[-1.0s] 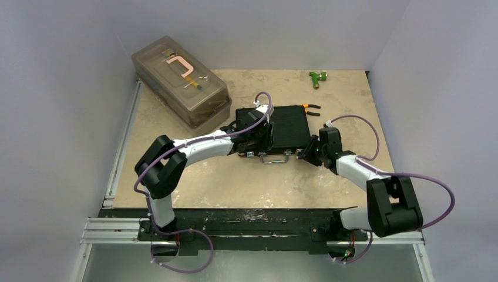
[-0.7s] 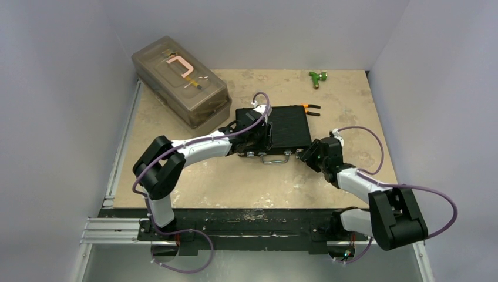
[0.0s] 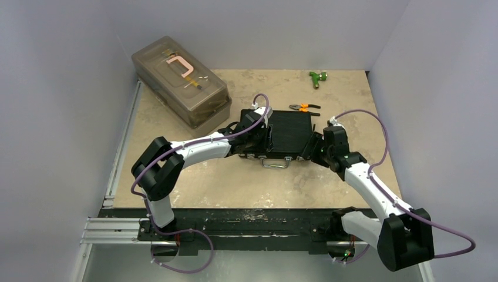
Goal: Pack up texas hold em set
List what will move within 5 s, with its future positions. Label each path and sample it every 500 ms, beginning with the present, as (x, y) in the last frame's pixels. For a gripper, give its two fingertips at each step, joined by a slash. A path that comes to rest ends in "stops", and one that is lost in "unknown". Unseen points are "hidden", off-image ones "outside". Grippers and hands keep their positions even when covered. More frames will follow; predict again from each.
robot's left gripper: (266, 144)/(272, 146) (266, 145)/(272, 146) (266, 145)/(272, 146) (264, 146)/(271, 148) (245, 150)/(252, 151) (234, 162)/(238, 162) (239, 143)/(244, 144) (245, 146)/(247, 146) stops
robot's right gripper: (300, 152)/(312, 157) (301, 160)/(303, 160) (299, 169)/(300, 169) (294, 161)/(300, 162) (260, 163)/(266, 163) (249, 155)/(253, 154) (249, 158)/(252, 158) (250, 161)/(252, 161) (254, 166)/(256, 165) (252, 163)/(253, 163) (252, 160)/(252, 160)

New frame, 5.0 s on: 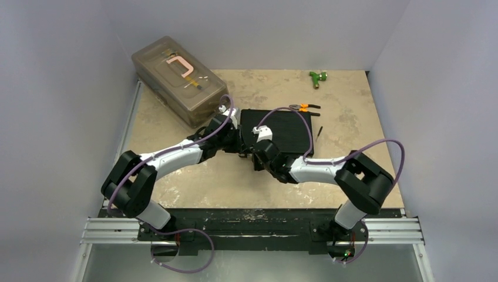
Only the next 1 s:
robot's left gripper: (243, 147)/(246, 147) (208, 142)/(218, 145) (129, 148)/(147, 152)
robot's right gripper: (252, 159)/(252, 159) (284, 146)/(294, 145) (346, 128)/(373, 131)

